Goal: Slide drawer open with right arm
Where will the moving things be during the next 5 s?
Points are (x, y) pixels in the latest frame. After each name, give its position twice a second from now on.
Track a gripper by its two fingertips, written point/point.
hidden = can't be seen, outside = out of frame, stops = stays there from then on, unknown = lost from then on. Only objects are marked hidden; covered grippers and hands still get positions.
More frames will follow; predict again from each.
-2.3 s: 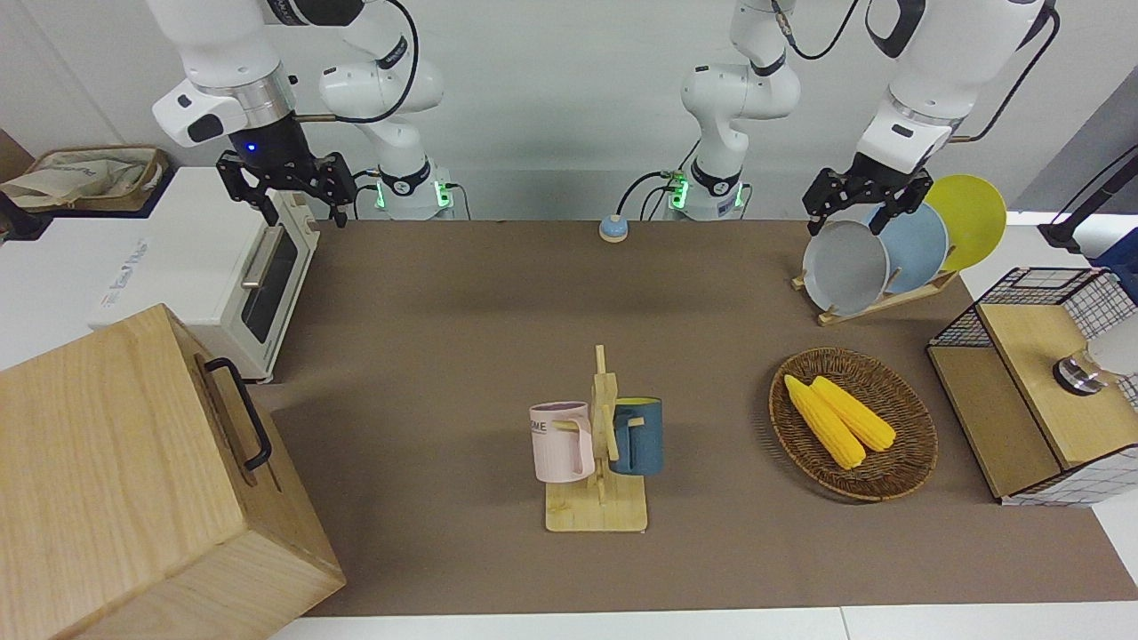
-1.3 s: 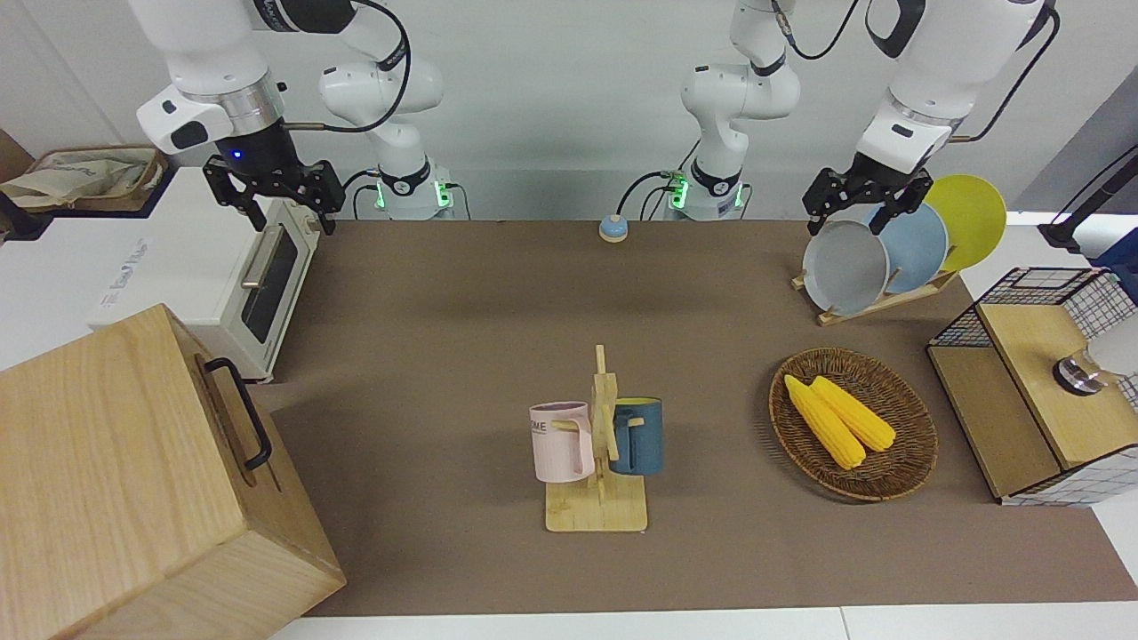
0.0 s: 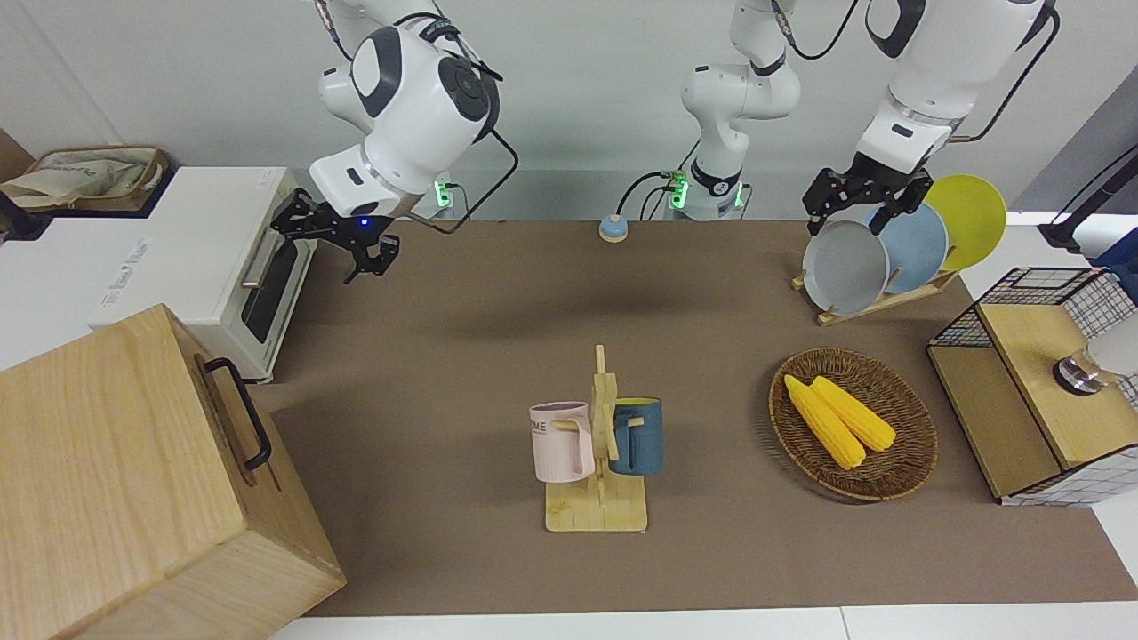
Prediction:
left gripper: (284, 249)/(347, 283) (291, 268)/(347, 299) (289, 289)/(337, 318) (276, 308)/(319, 335) (252, 320)/(294, 346) (225, 335)/(264, 362) (209, 354)/(241, 375) (204, 365)/(233, 379) (206, 366)/(232, 379) (209, 367)/(230, 380) (216, 370)/(229, 380)

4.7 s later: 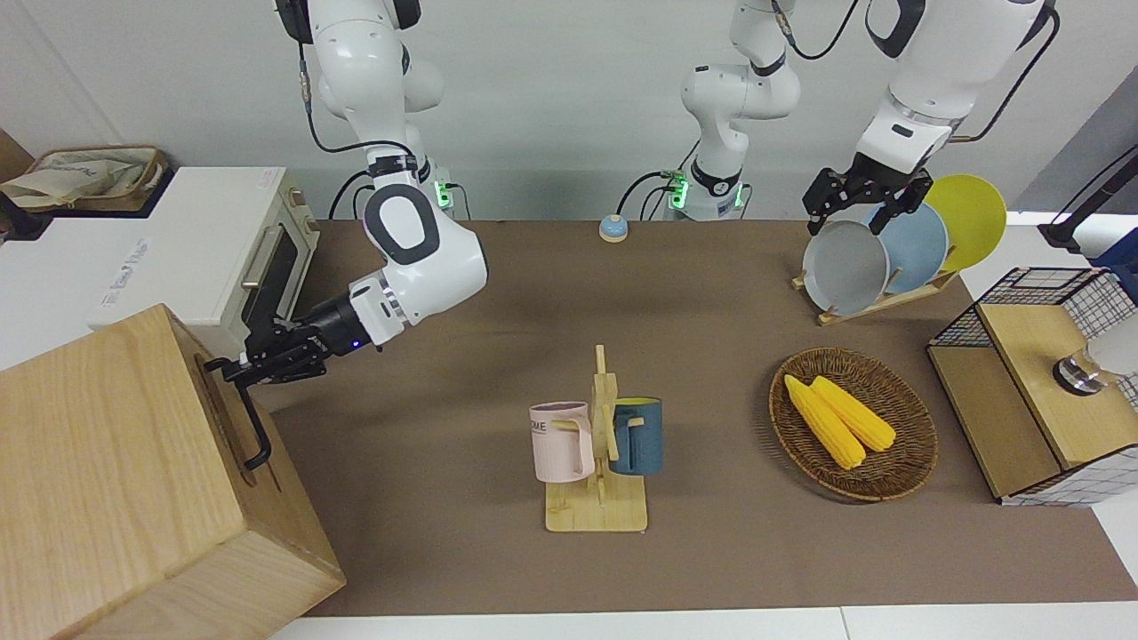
wooden drawer with black handle: (135, 480) (135, 480) (135, 480) (150, 473) (175, 461) (204, 447) (241, 430) (278, 412) (303, 399) (317, 392) (331, 386)
small green box: hidden hidden hidden hidden hidden (228, 415) (267, 395) (306, 375) (331, 362) (346, 354) (361, 347)
left gripper: (212, 368)/(229, 380) (220, 371)/(229, 380) (221, 372)/(229, 380) (237, 365)/(245, 373) (261, 352)/(270, 362) (289, 337)/(298, 348) (328, 319)/(337, 330) (368, 302)/(376, 312) (393, 290)/(402, 300) (406, 283)/(415, 294) (420, 276)/(429, 286)

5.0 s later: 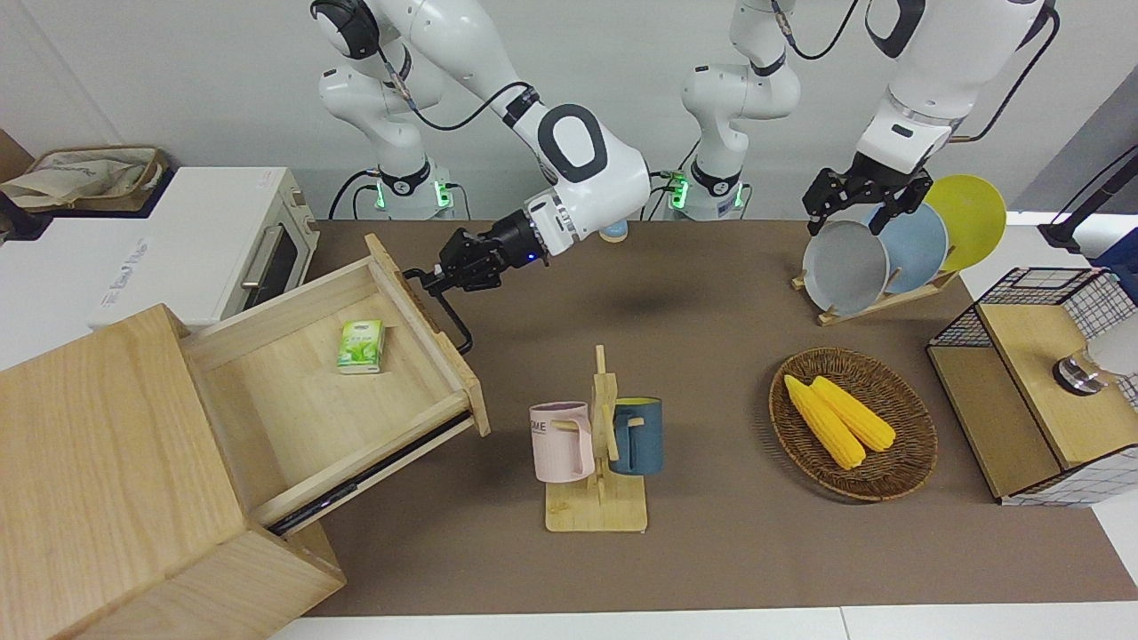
left gripper: (420, 276)/(429, 286) (420, 276)/(429, 286) (426, 269)/(443, 285) (433, 261)/(458, 284) (439, 254)/(473, 283) (430, 229)/(476, 257) (421, 204)/(478, 231) (373, 188)/(440, 202) (347, 180)/(418, 192) (295, 188)/(366, 196) (252, 199)/(323, 205)

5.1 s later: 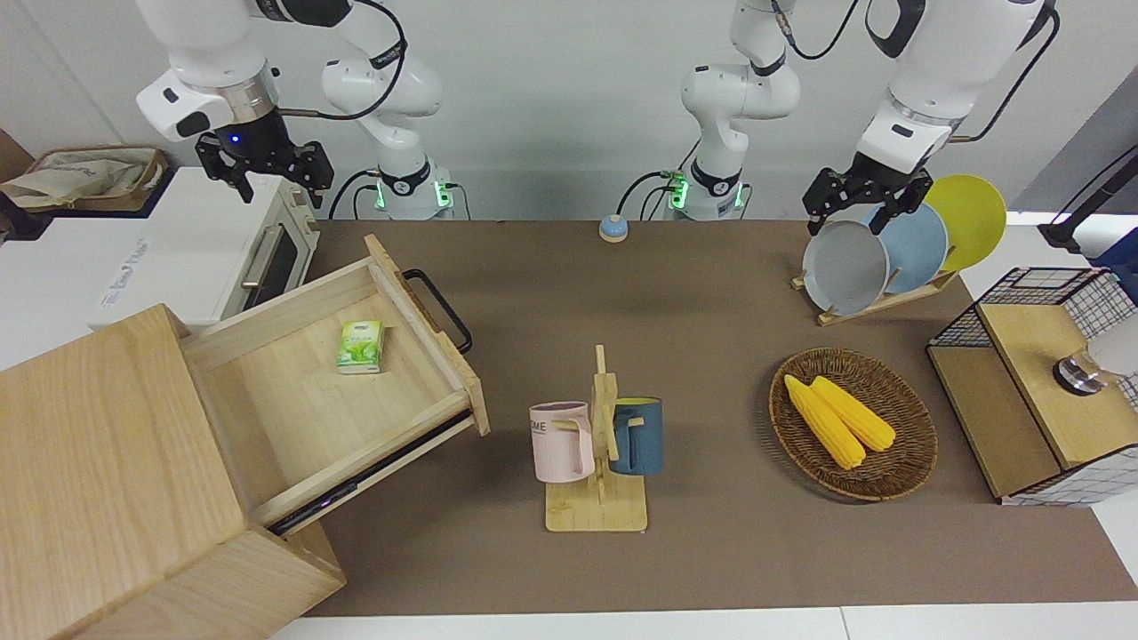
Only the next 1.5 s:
left gripper: (247, 201)/(318, 206) (243, 210)/(312, 215) (255, 214)/(324, 220) (270, 218)/(340, 224)

